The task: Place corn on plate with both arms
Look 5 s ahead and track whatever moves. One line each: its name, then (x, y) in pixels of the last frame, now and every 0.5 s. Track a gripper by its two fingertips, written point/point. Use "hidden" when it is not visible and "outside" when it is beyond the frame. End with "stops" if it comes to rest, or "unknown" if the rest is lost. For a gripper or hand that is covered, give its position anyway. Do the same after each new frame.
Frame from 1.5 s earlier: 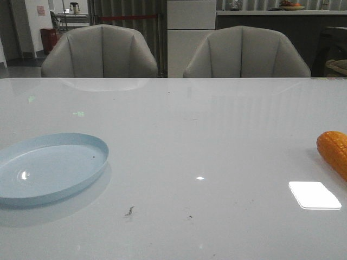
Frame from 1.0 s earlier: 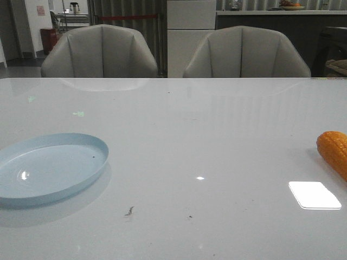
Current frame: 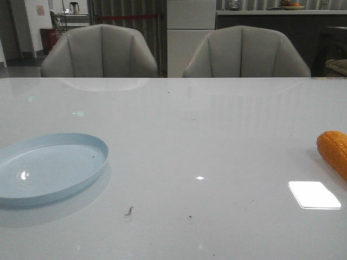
light blue plate: (46, 168) (46, 168) (46, 168) (46, 168) (46, 168) (46, 168) (54, 155) (88, 96) (135, 92) (154, 126) (173, 161)
robot's left gripper: outside outside outside outside outside outside/(8, 172) outside/(1, 170) (40, 96)/(46, 93) (108, 95)/(114, 92) (136, 148)/(143, 146) (120, 156)/(142, 154)

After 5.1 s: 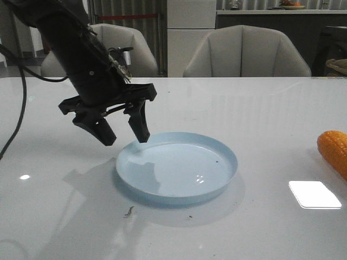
orange corn cob: (345, 157) (345, 157) (345, 157) (345, 157) (345, 157) (343, 156) (335, 156) (328, 150) (299, 122) (270, 94) (197, 113)
robot's left gripper: (120, 151)/(146, 149) (117, 87)/(140, 87) (64, 28)/(88, 32) outside outside outside outside stops
robot's right gripper: outside outside outside outside outside (330, 141)/outside (325, 152)/outside (326, 153)/outside (327, 151)/outside (268, 83)/(294, 80) (164, 105)/(190, 99)

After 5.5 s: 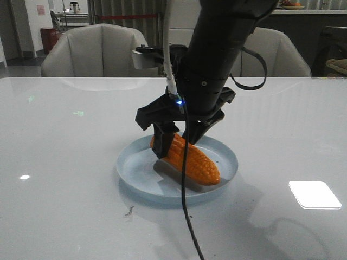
robot's right gripper: (159, 151)/(184, 142) (158, 110)/(189, 101) outside outside outside outside outside outside outside outside outside

